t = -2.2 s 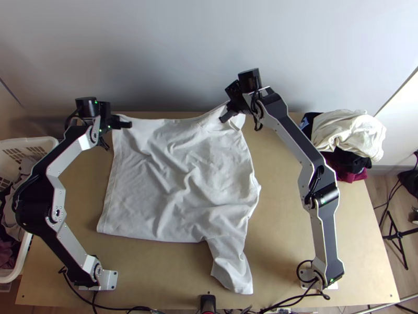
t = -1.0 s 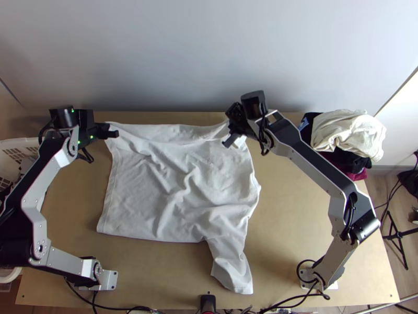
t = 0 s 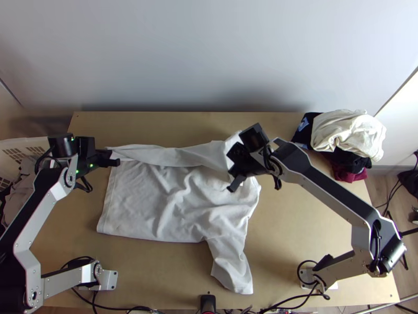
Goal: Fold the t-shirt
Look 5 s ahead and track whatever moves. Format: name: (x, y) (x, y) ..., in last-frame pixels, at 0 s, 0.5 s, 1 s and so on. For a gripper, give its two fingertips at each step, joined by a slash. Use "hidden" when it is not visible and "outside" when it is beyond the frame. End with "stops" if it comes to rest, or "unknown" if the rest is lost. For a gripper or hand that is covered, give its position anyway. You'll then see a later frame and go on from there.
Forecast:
robot's left gripper: (111, 152)/(111, 152) (107, 163)/(107, 163) (104, 175)/(104, 175) (103, 178)/(104, 178) (107, 180)/(110, 181) (108, 189)/(123, 191) (97, 208)/(114, 211) (94, 223)/(112, 227) (102, 228)/(106, 229) (102, 223)/(102, 223) (100, 219)/(100, 219)
robot's right gripper: (228, 172)/(228, 172) (228, 193)/(228, 193) (232, 204)/(232, 204) (237, 204)/(237, 204) (236, 203)/(239, 200) (227, 196)/(242, 180) (228, 192)/(242, 175) (227, 199)/(241, 180) (228, 203)/(242, 184) (234, 233)/(244, 210) (241, 271)/(244, 246)

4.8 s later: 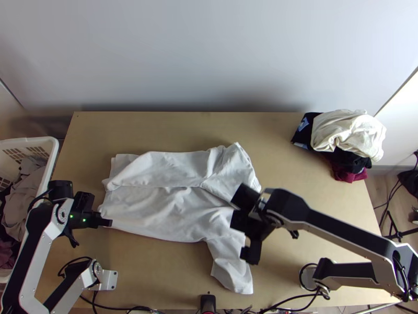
white t-shirt: (185, 199) (185, 199) (185, 199) (185, 198) (186, 195) (186, 188) (186, 182) (186, 176) (187, 171) stops
robot's left gripper: (101, 220)/(101, 220) (99, 220)/(99, 220) (97, 220)/(97, 220) (97, 218)/(97, 218) (95, 213)/(95, 213) (92, 201)/(92, 201) (92, 189)/(92, 189) (92, 170)/(92, 170) (97, 153)/(97, 153) (109, 146)/(109, 146) (115, 147)/(115, 147)
robot's right gripper: (241, 261)/(246, 235) (235, 282)/(236, 257) (231, 289)/(230, 270) (228, 276)/(228, 273) (227, 257)/(227, 257) (229, 214)/(229, 214) (237, 175)/(237, 175) (236, 143)/(236, 143) (243, 131)/(243, 131) (250, 133)/(250, 133) (250, 137)/(250, 137)

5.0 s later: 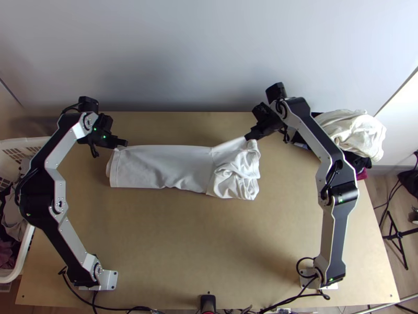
white t-shirt: (189, 169) (188, 169) (188, 169) (188, 169) (188, 169) (188, 169) (188, 169) (189, 170) (189, 170) (194, 167) (200, 165)
robot's left gripper: (115, 147)/(115, 147) (117, 143)/(125, 144) (103, 145)/(122, 147) (101, 160)/(122, 162) (103, 164)/(123, 166) (106, 167)/(125, 168) (109, 170)/(127, 171) (120, 172)/(127, 173) (125, 169)/(125, 169) (134, 146)/(135, 146) (161, 133)/(161, 133)
robot's right gripper: (250, 137)/(250, 137) (242, 144)/(255, 139) (235, 134)/(253, 126) (220, 156)/(237, 143) (217, 176)/(232, 163) (219, 183)/(234, 170) (219, 184)/(234, 171) (220, 183)/(235, 171) (220, 183)/(235, 170) (221, 186)/(236, 173) (222, 185)/(237, 173)

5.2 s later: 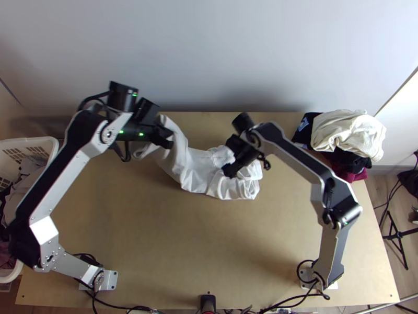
white t-shirt: (202, 164) (213, 166) (222, 171) stops
robot's left gripper: (172, 134)/(173, 134) (203, 142)/(204, 142) (239, 164)/(239, 164) (244, 179)/(250, 186) (214, 141)/(227, 152) (164, 136)/(180, 144) (141, 137)/(158, 144) (136, 139)/(154, 146) (133, 141)/(150, 148) (133, 145)/(150, 151) (134, 146)/(151, 152)
robot's right gripper: (224, 175)/(240, 163) (255, 147)/(274, 138) (281, 145)/(303, 139) (282, 152)/(304, 147) (267, 157)/(286, 149) (227, 173)/(242, 157) (198, 194)/(209, 174) (195, 204)/(205, 184) (215, 175)/(228, 160) (238, 148)/(254, 138) (211, 172)/(226, 155)

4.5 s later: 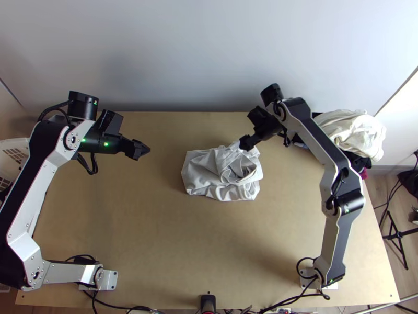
robot's left gripper: (133, 145)/(150, 151) (134, 146)/(151, 152) (131, 147)/(148, 153) (131, 148)/(148, 154) (130, 149)/(148, 156) (134, 147)/(151, 154) (138, 143)/(156, 150) (136, 144)/(153, 150) (123, 150)/(142, 156) (118, 153)/(137, 159) (117, 153)/(135, 158)
robot's right gripper: (238, 148)/(254, 138) (211, 172)/(226, 155) (208, 192)/(221, 175) (230, 165)/(246, 153) (248, 154)/(265, 145) (247, 163)/(264, 153) (259, 171)/(277, 161) (230, 187)/(241, 163) (219, 208)/(222, 182) (219, 205)/(221, 181) (219, 194)/(221, 173)

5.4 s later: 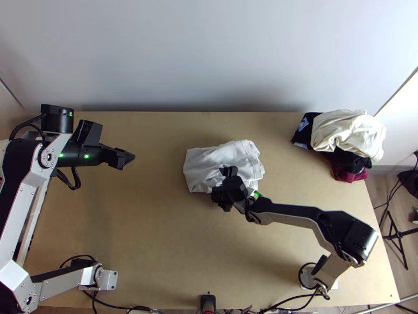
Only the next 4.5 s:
white t-shirt: (223, 169) (227, 165) (232, 167) (235, 175) (236, 174) (237, 171) (239, 167) (273, 137) (339, 109) (390, 103)
robot's right gripper: (219, 189)/(221, 169) (222, 175)/(223, 172) (225, 169)/(227, 166) (229, 183)/(230, 179) (226, 198)/(233, 177) (222, 190)/(227, 173) (230, 164)/(232, 162) (266, 128)/(268, 126) (356, 91)/(360, 90) outside

